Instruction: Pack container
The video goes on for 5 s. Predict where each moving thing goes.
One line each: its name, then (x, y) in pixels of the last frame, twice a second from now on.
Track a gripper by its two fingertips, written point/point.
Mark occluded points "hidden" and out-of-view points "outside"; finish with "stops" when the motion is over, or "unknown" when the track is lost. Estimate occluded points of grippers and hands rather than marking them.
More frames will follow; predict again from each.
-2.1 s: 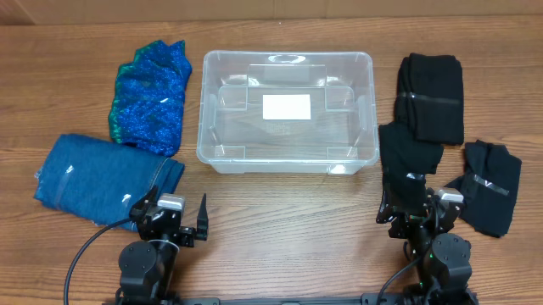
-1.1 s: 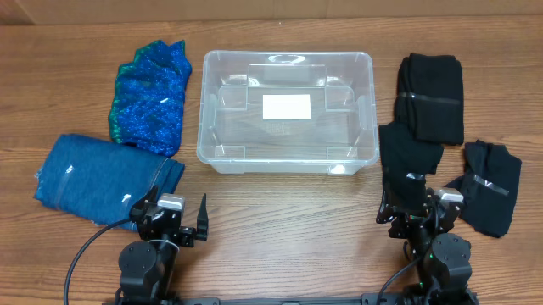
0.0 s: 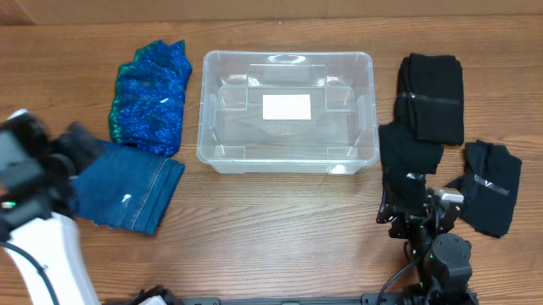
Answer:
folded blue jeans: (109, 183) (117, 179) (127, 175) (146, 82) (280, 101) (292, 117) stops
sparkly blue-green garment: (150, 98) (152, 97) (153, 96) (154, 96) (154, 96) (154, 96) (161, 99) (207, 95) (249, 97) (248, 111) (246, 112)
left gripper: (75, 125)/(100, 151) (58, 144)/(76, 159) (70, 155)/(79, 161) (89, 58)/(94, 88) (251, 64)/(257, 81) (112, 66)/(133, 84) (125, 90)/(139, 99) (189, 78)/(195, 85) (235, 64)/(240, 76) (254, 76)/(256, 98) (236, 56)/(238, 96)

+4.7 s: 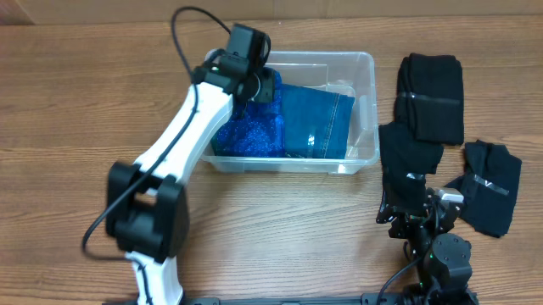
long black garment: (408, 163) (408, 163) (408, 163) (408, 163) (385, 152) (341, 131) (306, 114) stops
small black garment bundle: (487, 187) (487, 187) (487, 187) (487, 187) (487, 187) (487, 187) (486, 187) (483, 184) (472, 175) (376, 112) (342, 107)
left gripper: (271, 74)/(271, 100) (219, 47)/(222, 94) (198, 47)/(202, 100) (195, 58)/(197, 110) stops
right gripper: (384, 191)/(428, 191) (383, 191)/(427, 190) (383, 168)/(413, 151) (398, 148)/(408, 117) (404, 159)/(408, 137) (355, 144)/(359, 123) (334, 137)/(340, 119) (432, 167)/(436, 152) (495, 184)/(497, 175) (395, 123)/(397, 111) (351, 102)/(354, 82)

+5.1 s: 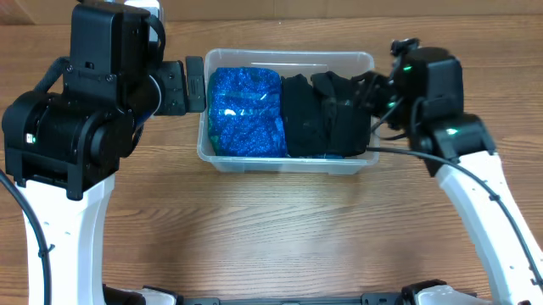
rectangular folded black garment: (430, 98) (430, 98) (430, 98) (420, 100) (335, 91) (326, 107) (328, 111) stops
right gripper: (350, 103)/(354, 80) (347, 82)/(347, 53) (507, 137)/(478, 101) (455, 110)/(452, 93) (350, 91)/(354, 75) (341, 96)/(346, 63) (372, 118)/(376, 75) (407, 140)/(427, 118) (419, 160)/(465, 176) (394, 183)/(435, 196) (389, 188)/(428, 200)

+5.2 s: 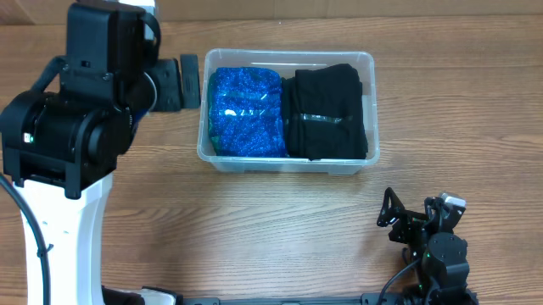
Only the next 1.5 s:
left gripper: (189, 55)/(192, 107) (158, 157)/(198, 175) (155, 188)/(203, 197) (157, 189)/(204, 198)

